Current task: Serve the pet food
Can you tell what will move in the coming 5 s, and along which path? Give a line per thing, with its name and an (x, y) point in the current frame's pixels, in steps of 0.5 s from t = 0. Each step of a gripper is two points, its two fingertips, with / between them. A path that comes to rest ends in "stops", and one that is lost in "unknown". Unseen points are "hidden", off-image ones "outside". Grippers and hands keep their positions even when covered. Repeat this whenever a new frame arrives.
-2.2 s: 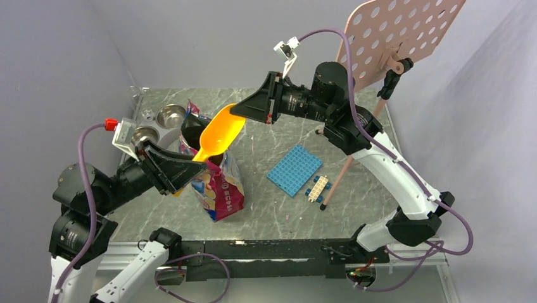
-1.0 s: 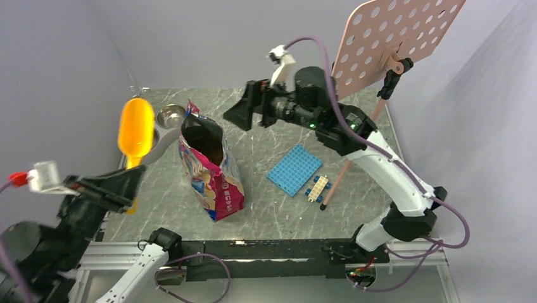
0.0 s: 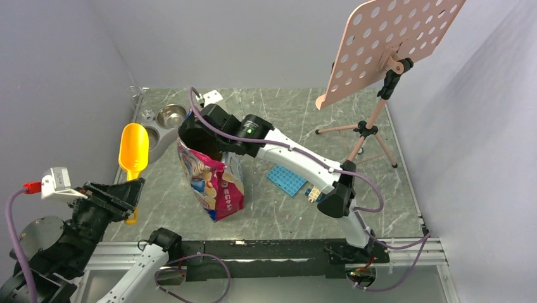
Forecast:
yellow plastic scoop: (133, 161) (145, 161) (164, 157) (178, 154) (188, 160) (197, 184) (217, 192) (226, 170) (222, 165) (222, 167) (216, 168)
colorful pet food bag: (212, 167) (226, 151) (239, 142) (243, 142) (236, 151) (228, 163) (232, 172) (242, 159) (243, 155) stops
blue studded baseplate: (294, 170) (296, 170) (305, 163) (312, 163) (320, 164) stops
robot's left gripper: (137, 179)/(142, 177) (147, 178)/(152, 176) (164, 175)/(169, 172) (180, 172)/(184, 170) (186, 175)/(189, 172) (193, 195)/(196, 191) (217, 203)/(219, 198) (226, 171)/(229, 167) (222, 167)/(224, 165) (220, 180)/(221, 177) (216, 179)/(216, 176)
robot's right gripper: (223, 139)/(223, 139) (247, 108)/(247, 108) (252, 94)/(252, 94) (268, 94)/(268, 94) (234, 130)/(234, 130) (230, 148)/(230, 148) (221, 168)/(221, 168) (237, 149)/(237, 149) (246, 141)/(246, 141) (252, 142)/(252, 142) (253, 142)/(253, 142)

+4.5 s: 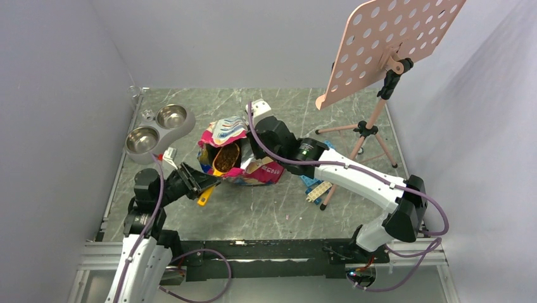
yellow plastic scoop: (222, 167) (216, 168) (217, 171) (218, 168) (213, 160) (199, 131) (182, 110) (168, 113) (169, 117) (169, 121) (172, 121)
colorful pet food bag: (241, 154) (241, 154) (242, 153) (246, 151) (249, 151) (251, 151) (255, 151) stops
robot's left gripper: (220, 180)/(221, 178) (216, 180)/(216, 177) (217, 185)/(217, 182) (217, 184)/(216, 182) (213, 177)/(212, 174) (205, 144)/(203, 142) (191, 123)/(190, 120) (176, 123)/(174, 120) (176, 126)/(174, 123) stops
robot's right gripper: (252, 142)/(252, 142) (253, 142)/(253, 142) (257, 136)/(257, 136) (264, 132)/(264, 132) (271, 128)/(271, 128) (273, 130)/(273, 130) (279, 133)/(279, 133) (280, 134)/(280, 134) stops

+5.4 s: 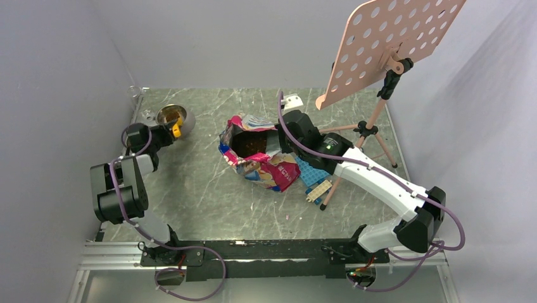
yellow plastic scoop: (175, 122) (175, 119) (175, 116) (171, 108) (193, 121) (211, 144) (220, 165) (233, 174) (244, 169) (246, 167) (240, 165)
colorful pet food bag: (258, 153) (259, 154) (259, 154) (259, 154) (259, 154) (257, 154) (252, 156) (249, 162) (254, 162) (257, 161) (259, 159)
robot's left gripper: (180, 125)/(177, 121) (181, 119)/(179, 114) (178, 115)/(175, 111) (175, 108)/(173, 104) (190, 114)/(190, 109) (203, 170)/(206, 166) (219, 176)/(221, 171) (235, 178)/(236, 172) (245, 171)/(246, 166) (250, 168)/(252, 164) (241, 169)/(242, 166)
robot's right gripper: (283, 137)/(283, 137) (285, 138)/(285, 138) (285, 138)/(285, 138) (285, 138)/(285, 138) (285, 137)/(285, 137) (281, 136)/(281, 136) (262, 141)/(262, 141) (255, 148)/(255, 148) (261, 147)/(261, 147) (260, 152)/(260, 152) (270, 146)/(270, 146)

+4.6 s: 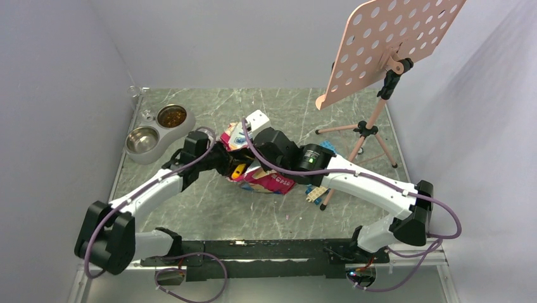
yellow plastic scoop: (243, 167) (239, 164) (238, 164) (236, 165) (231, 160) (216, 133) (185, 112) (162, 128) (149, 133) (149, 141) (150, 144)
robot's left gripper: (248, 165)/(250, 161) (239, 172)/(240, 170) (240, 174)/(240, 172) (236, 180)/(235, 179) (231, 181)/(230, 181) (222, 140)/(221, 138) (181, 118)/(179, 115) (167, 135)/(165, 132) (157, 137)/(154, 134) (157, 144)/(153, 141) (155, 144)/(152, 141)
robot's right gripper: (261, 152)/(261, 152) (271, 145)/(271, 145) (273, 143)/(273, 143) (275, 141)/(275, 141) (282, 135)/(282, 135) (283, 137)/(283, 137) stops

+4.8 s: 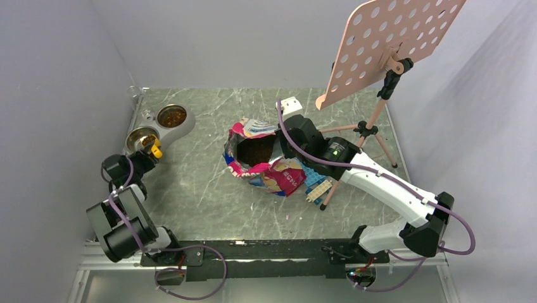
yellow plastic scoop: (151, 145) (149, 142) (147, 138) (148, 136) (192, 143) (216, 158) (240, 173) (251, 173) (253, 169) (250, 165) (245, 161)
robot's left gripper: (158, 146)/(154, 142) (153, 143)/(149, 139) (149, 135)/(147, 131) (152, 135)/(150, 130) (206, 163)/(208, 158) (228, 183)/(231, 180) (247, 181)/(249, 176) (253, 182)/(254, 176) (257, 172)/(259, 168) (250, 166)/(250, 163) (244, 175)/(244, 173)
robot's right gripper: (285, 141)/(285, 141) (285, 141)/(285, 141) (285, 141)/(285, 141) (284, 141)/(284, 141) (284, 140)/(284, 140) (281, 137)/(281, 137) (264, 152)/(264, 152) (264, 153)/(264, 153) (263, 157)/(263, 157) (273, 147)/(273, 147) (280, 141)/(280, 141)

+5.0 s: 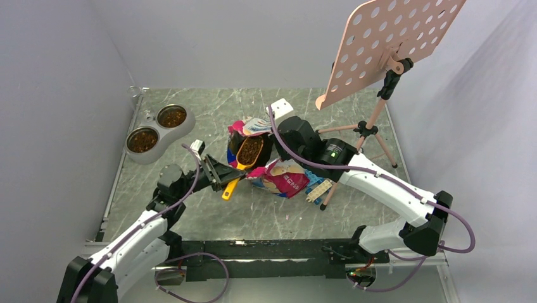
yellow plastic scoop: (245, 161) (247, 160) (241, 162) (211, 125) (179, 113) (156, 130) (143, 144) (144, 148) (144, 148) (143, 142) (142, 135)
robot's left gripper: (244, 175)/(245, 173) (245, 175)/(244, 174) (239, 181)/(238, 180) (221, 145)/(220, 143) (182, 119)/(180, 116) (151, 140)/(148, 138) (151, 150)/(148, 147) (152, 155)/(149, 151) (149, 149)/(147, 145) (149, 141)/(147, 137) (147, 130)/(145, 126)

